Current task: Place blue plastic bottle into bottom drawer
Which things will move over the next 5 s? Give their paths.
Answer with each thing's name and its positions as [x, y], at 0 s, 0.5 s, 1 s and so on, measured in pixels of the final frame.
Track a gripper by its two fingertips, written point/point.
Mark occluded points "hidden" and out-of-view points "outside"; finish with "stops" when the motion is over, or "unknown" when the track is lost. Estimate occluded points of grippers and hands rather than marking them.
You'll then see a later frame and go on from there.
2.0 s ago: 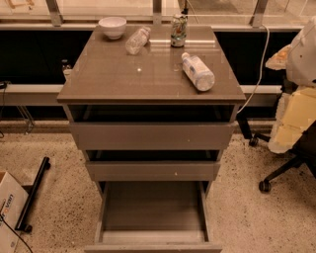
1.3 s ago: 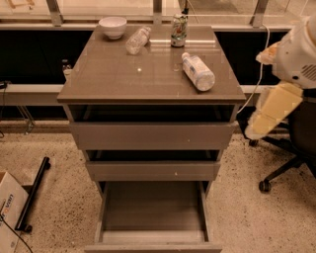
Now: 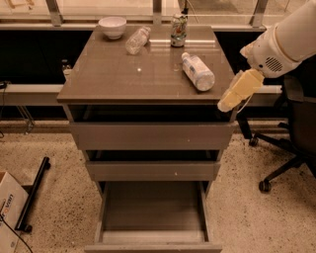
plastic bottle with blue and white label: [198, 73] [198, 73] [198, 73] [198, 73] [198, 73] [196, 70] [193, 68] [186, 63] [164, 57] [147, 60] [136, 66]
gripper with yellow fingers: [222, 108]/[224, 100] [208, 97]/[211, 89] [196, 90]/[201, 81] [188, 86]/[194, 74] [184, 85]/[190, 71] [184, 83]/[193, 70] [186, 80]/[196, 68] [182, 77]/[190, 65] [165, 75]/[174, 60] [151, 79]/[159, 62] [141, 85]/[149, 67]

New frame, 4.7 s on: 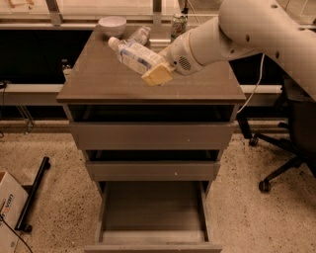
plastic bottle with blue and white label: [141, 61] [132, 72] [121, 90] [117, 120] [114, 148] [114, 172] [116, 186] [116, 188] [120, 193] [124, 196] [128, 200]
gripper with yellow fingers: [146, 80]/[154, 63] [137, 91]/[145, 73] [126, 110]/[134, 91] [120, 139]/[129, 121] [116, 168]/[125, 150] [117, 192]/[126, 174] [119, 205]/[127, 187] [119, 206]/[128, 189] [123, 209]/[131, 194] [127, 212]/[134, 198] [131, 214]/[138, 202]

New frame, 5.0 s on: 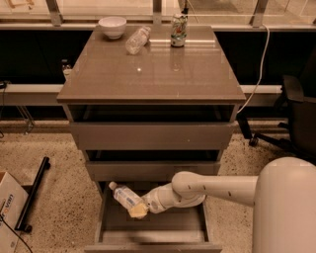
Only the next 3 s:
plastic bottle with blue and white label: [128, 200] [130, 207] [132, 214] [135, 218] [136, 219] [136, 221] [134, 227]
gripper with yellow fingers: [131, 214]/[138, 202] [132, 221]/[139, 209] [132, 226]/[140, 215] [134, 228]/[141, 218] [134, 229]/[142, 219] [132, 229]/[141, 219] [127, 231]/[139, 218]

